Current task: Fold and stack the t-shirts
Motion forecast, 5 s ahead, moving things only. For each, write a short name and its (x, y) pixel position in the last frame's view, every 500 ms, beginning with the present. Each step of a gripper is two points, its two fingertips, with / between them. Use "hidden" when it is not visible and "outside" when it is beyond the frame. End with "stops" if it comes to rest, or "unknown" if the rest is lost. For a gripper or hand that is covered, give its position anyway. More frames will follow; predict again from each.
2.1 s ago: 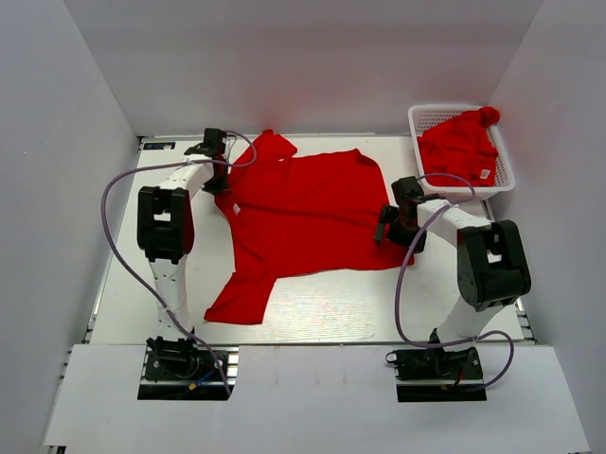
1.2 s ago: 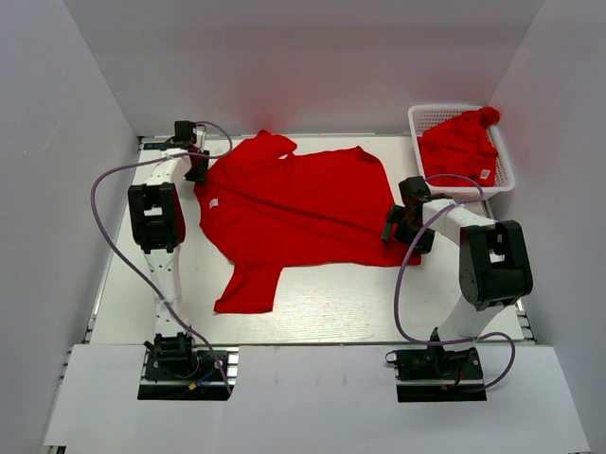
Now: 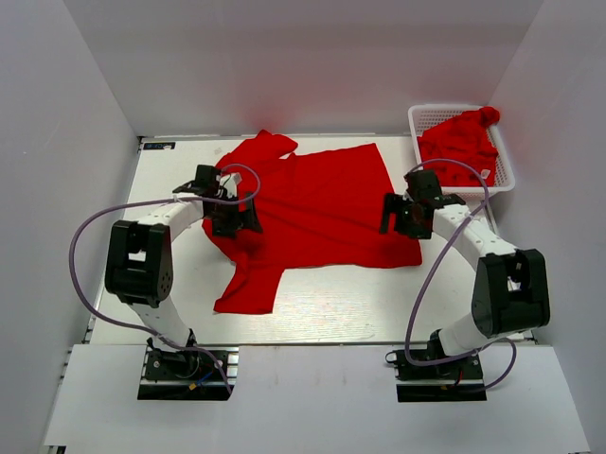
robot's left gripper: (237, 236)/(261, 231) (221, 241)/(246, 234) (202, 239)/(229, 231) (205, 233)/(231, 226) (183, 247)/(211, 235) (186, 247)/(213, 237) (179, 227)/(205, 219) (177, 233)/(204, 224) (194, 239)/(223, 229) (219, 306)/(249, 299) (217, 306)/(246, 296)
robot's right gripper: (381, 231)/(408, 236) (383, 244)/(410, 249) (389, 239)/(416, 247) (391, 239)/(417, 247) (391, 240)/(417, 247) (391, 241)/(418, 249) (391, 241)/(417, 248) (388, 243)/(415, 248) (391, 222)/(419, 229) (393, 242)/(421, 249) (395, 245)/(423, 253)

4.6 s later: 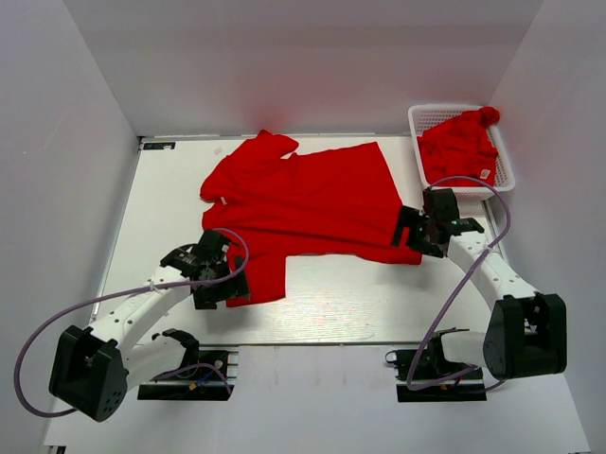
red t-shirt: (298, 210) (298, 210) (298, 210) (298, 212) (297, 215) (296, 220) (295, 221) (295, 221) (295, 221) (300, 227) (305, 227)
robot's left gripper: (217, 306)/(247, 297) (215, 305)/(244, 295) (218, 302)/(239, 295) (234, 293)/(234, 293) (240, 309)/(240, 309) (237, 321)/(237, 321) (237, 320)/(237, 320) stops
robot's right gripper: (393, 243)/(421, 250) (395, 245)/(423, 253) (396, 245)/(424, 253) (398, 244)/(426, 252) (401, 255)/(429, 264) (405, 256)/(432, 270) (405, 259)/(431, 274) (404, 260)/(429, 275) (407, 257)/(427, 269) (417, 273)/(417, 273) (423, 287)/(423, 287)

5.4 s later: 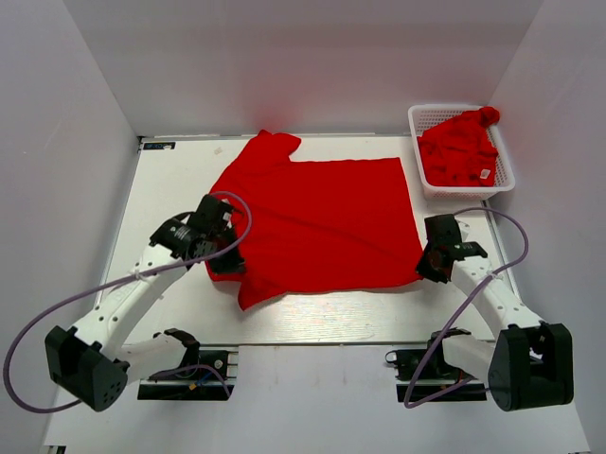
red t-shirt: (309, 223) (309, 215) (309, 209) (308, 205) (307, 203) (307, 201) (307, 201) (307, 201) (307, 211) (308, 234) (311, 249)
robot's left gripper: (244, 269)/(244, 269) (238, 230)/(238, 230) (230, 214)/(230, 214) (226, 193)/(226, 193) (226, 193)/(226, 193) (203, 195)/(231, 189) (200, 232)/(230, 223) (224, 242)/(250, 233) (219, 249)/(246, 239) (202, 304)/(229, 288) (187, 267)/(215, 247)
robot's right gripper: (425, 274)/(425, 274) (424, 258)/(424, 258) (425, 239)/(425, 239) (424, 229)/(424, 229) (420, 218)/(420, 219) (408, 207)/(432, 214) (386, 218)/(414, 223) (376, 225)/(402, 229) (379, 220)/(404, 226) (387, 258)/(413, 266) (392, 258)/(420, 266)

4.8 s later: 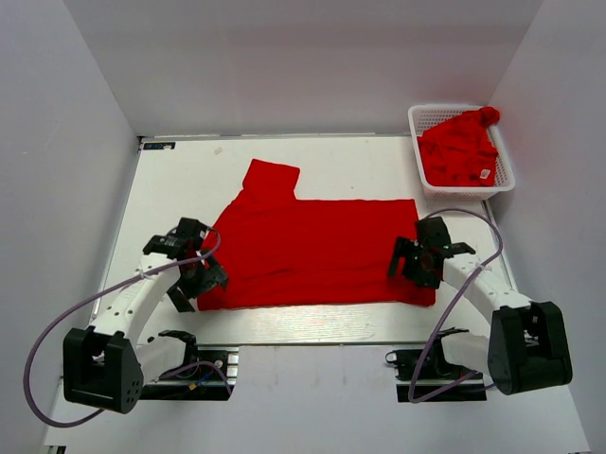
robot's left gripper: (194, 308)/(222, 289) (197, 218)/(225, 203) (230, 166)/(255, 160) (242, 160)/(265, 155) (257, 165)/(270, 165) (256, 164)/(256, 164) (251, 169)/(251, 169) (250, 171)/(250, 171) (248, 173)/(248, 173) (248, 172)/(248, 172) (245, 161)/(245, 161)
robot's right gripper: (389, 274)/(417, 282) (393, 221)/(421, 230) (389, 199)/(416, 208) (388, 200)/(414, 209) (387, 201)/(413, 210) (389, 201)/(416, 210) (389, 191)/(411, 204) (387, 187)/(407, 201) (395, 197)/(413, 208) (404, 204)/(404, 204) (405, 207)/(405, 207)

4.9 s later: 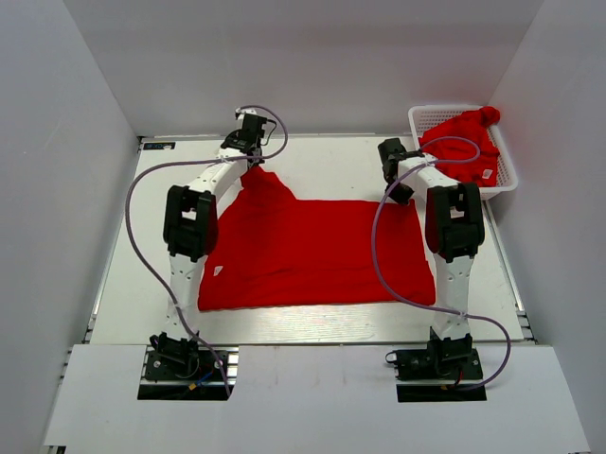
red t-shirt: (311, 249) (312, 255) (314, 262) (316, 266) stops
robot's left gripper: (247, 161)/(247, 161) (239, 179)/(239, 179) (237, 216)/(237, 216) (237, 255)/(237, 255) (238, 265)/(238, 265) (242, 264)/(242, 264) (239, 271)/(239, 271) (218, 277)/(247, 270) (228, 274)/(253, 270) (239, 278)/(265, 276) (246, 271)/(264, 270)
robot's right gripper: (404, 204)/(404, 204) (410, 213)/(410, 213) (413, 222)/(413, 222) (413, 226)/(413, 226) (414, 228)/(414, 228) (414, 232)/(414, 232) (415, 245)/(415, 245) (405, 242)/(432, 254) (401, 236)/(429, 246) (399, 238)/(428, 248) (401, 242)/(430, 251)

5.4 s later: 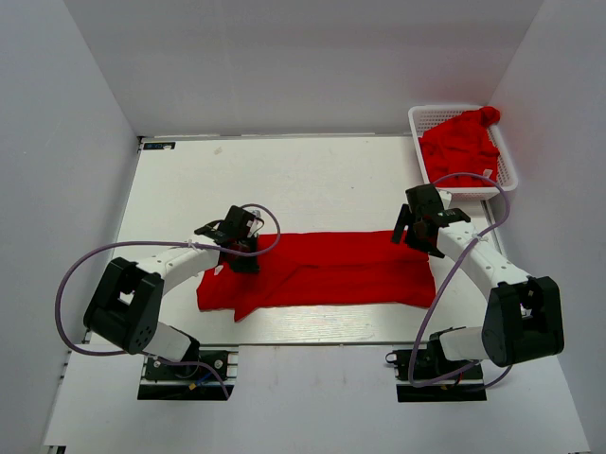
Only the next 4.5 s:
red t-shirt: (316, 270) (317, 270) (317, 270) (317, 270) (317, 269) (316, 266) (325, 241) (315, 226) stops
robot's left gripper: (257, 271)/(257, 271) (263, 261)/(263, 261) (275, 260)/(275, 260) (251, 235)/(280, 242) (246, 283)/(275, 282) (241, 277)/(269, 269) (254, 222)/(281, 220) (292, 167)/(315, 169) (293, 161)/(316, 162) (271, 131)/(299, 131)
robot's right gripper: (401, 242)/(430, 251) (401, 243)/(430, 252) (401, 242)/(430, 252) (401, 243)/(430, 251) (387, 247)/(415, 253) (378, 250)/(405, 256) (364, 256)/(390, 261) (299, 279)/(321, 276) (296, 289)/(321, 285) (307, 264)/(335, 261)

